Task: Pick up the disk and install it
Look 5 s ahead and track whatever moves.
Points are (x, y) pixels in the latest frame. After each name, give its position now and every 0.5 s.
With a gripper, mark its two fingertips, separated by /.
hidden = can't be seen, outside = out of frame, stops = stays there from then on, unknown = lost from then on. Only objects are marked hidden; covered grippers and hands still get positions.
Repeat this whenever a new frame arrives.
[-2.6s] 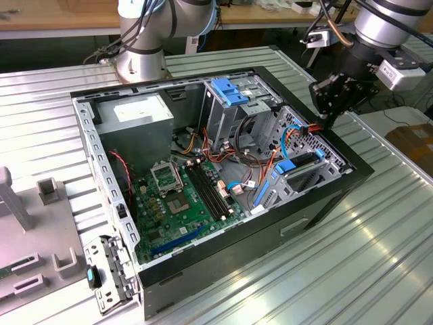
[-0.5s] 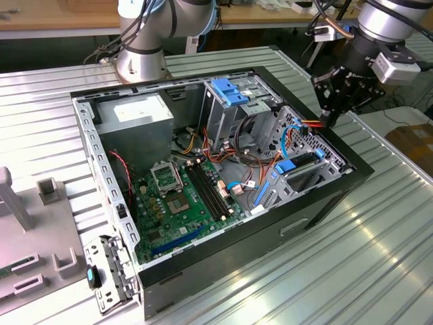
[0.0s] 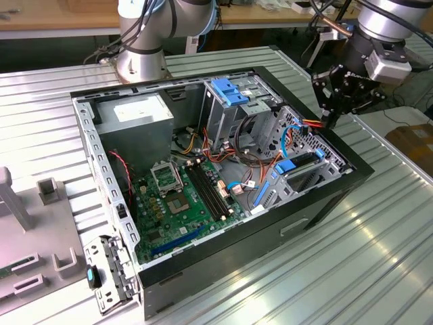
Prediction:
gripper: (326, 122)/(330, 122) (325, 123)/(328, 124) (322, 124)/(325, 125) (322, 125)/(325, 126) (322, 126)/(325, 127) (322, 125)/(326, 126) (322, 125)/(326, 127) (322, 126)/(326, 127) (322, 126)/(325, 128) (322, 127)/(325, 129) (318, 128)/(321, 130)

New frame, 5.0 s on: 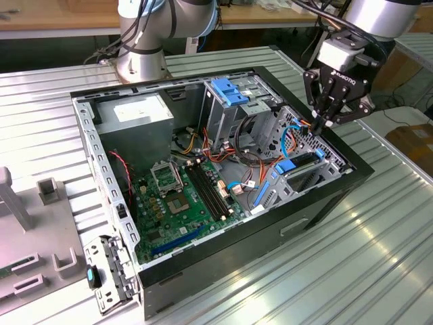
multicolored SATA power cable: (300, 132) (300, 133) (300, 133) (300, 133) (300, 133) (300, 137) (299, 141) (298, 144) stops
gripper: (318, 128)/(321, 130) (318, 129)/(321, 131) (317, 129)/(319, 131) (318, 131)/(320, 133) (316, 131)/(319, 133) (317, 133)/(320, 136) (315, 140)/(318, 143) (312, 146)/(314, 148) stops

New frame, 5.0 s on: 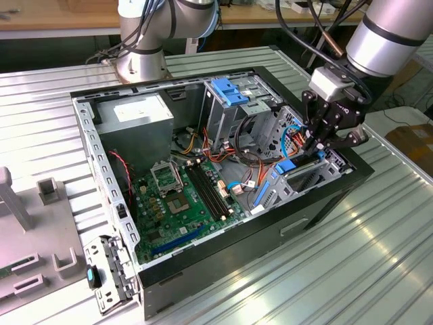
gripper: (311, 148)/(313, 150) (310, 149)/(313, 151) (310, 149)/(312, 152) (308, 152)/(310, 155) (308, 150)/(312, 154) (310, 146)/(315, 151) (313, 148)/(313, 148) (313, 147)/(313, 147) (320, 133)/(320, 134) (312, 125)/(312, 125) (310, 126)/(310, 126)

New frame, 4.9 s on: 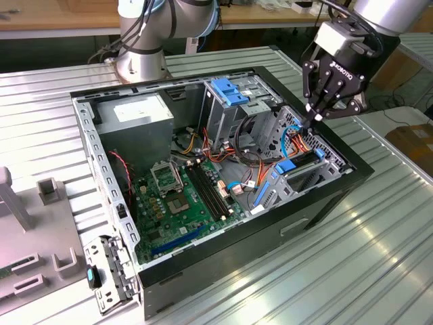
gripper: (310, 125)/(310, 125) (307, 126)/(314, 132) (305, 125)/(315, 134) (306, 128)/(311, 133) (308, 131)/(310, 133) (306, 135)/(308, 137) (308, 139)/(310, 141) (311, 139)/(313, 142) (310, 141)/(312, 143) (308, 143)/(310, 145) (307, 146)/(310, 148)

